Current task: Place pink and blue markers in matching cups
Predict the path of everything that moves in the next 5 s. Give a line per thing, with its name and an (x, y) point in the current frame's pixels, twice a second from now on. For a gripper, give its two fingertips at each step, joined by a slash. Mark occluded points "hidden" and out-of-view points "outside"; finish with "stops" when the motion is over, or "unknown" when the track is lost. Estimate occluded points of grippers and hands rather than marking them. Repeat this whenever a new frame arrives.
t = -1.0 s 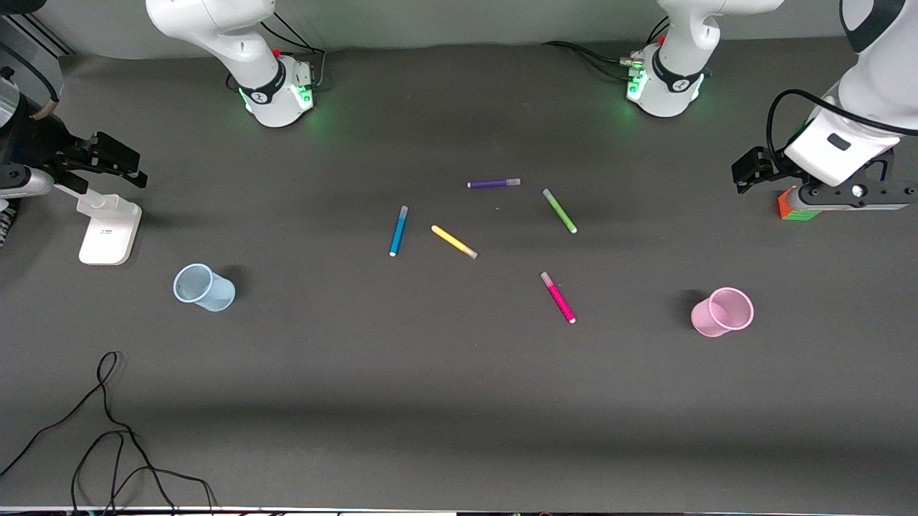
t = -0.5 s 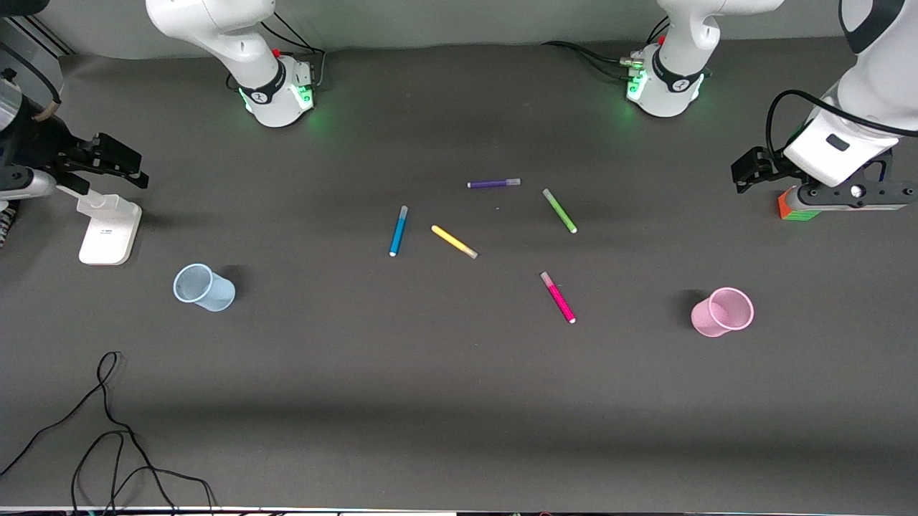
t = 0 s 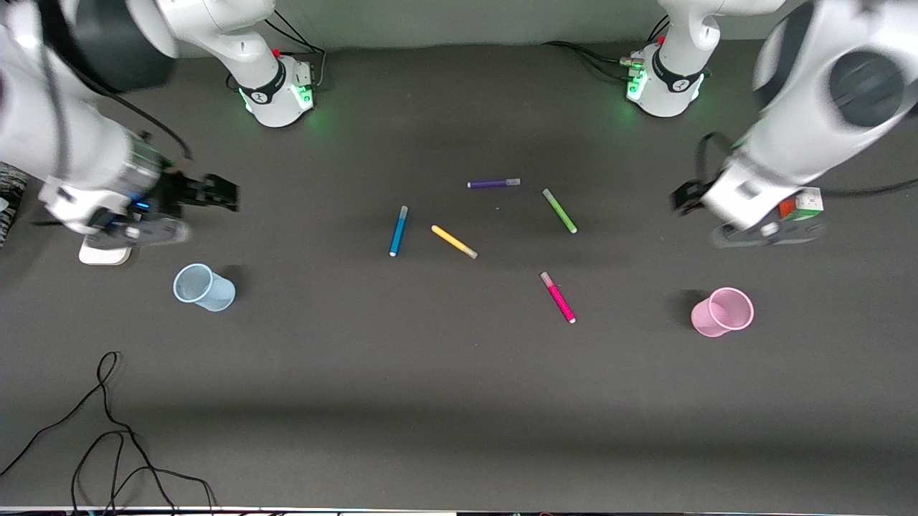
blue marker: (399, 231) (399, 231) (399, 231) (399, 231) (399, 231) (399, 231) (401, 231) (396, 229) (329, 243) (265, 260) (201, 278)
pink marker: (558, 297) (558, 297) (558, 297) hidden hidden hidden hidden hidden (756, 269) (748, 279) (737, 292)
robot's left gripper: (686, 210)/(741, 206) (562, 265)/(601, 249) (536, 281)/(570, 266) (535, 286)/(566, 271) (536, 285)/(559, 273) (542, 281)/(551, 276) (550, 280)/(557, 277) (626, 251)/(634, 246) (732, 242)/(738, 237) (747, 267)/(750, 262) (731, 281)/(733, 275)
robot's right gripper: (183, 212)/(234, 206) (285, 219)/(330, 217) (347, 234)/(386, 236) (363, 245)/(398, 250) (370, 246)/(403, 253) (382, 244)/(402, 249) (391, 245)/(398, 246) (390, 242)/(397, 243) (328, 256)/(335, 257) (221, 269)/(229, 268) (155, 292)/(163, 289)

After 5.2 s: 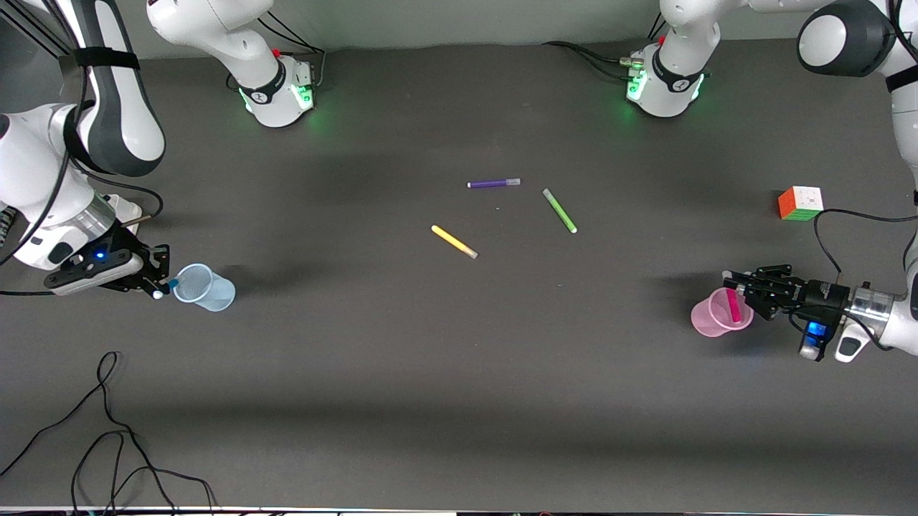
blue marker: (171, 287) (175, 285) (183, 283) (188, 285) (193, 288) stops
robot's left gripper: (726, 281)/(728, 276) (725, 284)/(730, 273) (750, 291)/(774, 269) (755, 247)/(807, 233) (763, 208)/(821, 196) (773, 203)/(835, 196) (777, 203)/(840, 199) (777, 203)/(840, 199) (773, 200)/(836, 197) (761, 199)/(823, 198) (760, 200)/(821, 199)
robot's right gripper: (157, 295)/(166, 291) (161, 293)/(170, 290) (171, 290)/(179, 287) (173, 289)/(181, 286) (164, 291)/(188, 283) (146, 294)/(190, 280) (132, 292)/(178, 277) (118, 250)/(168, 237) (98, 194)/(152, 186) (85, 166)/(139, 159) (92, 186)/(147, 183)

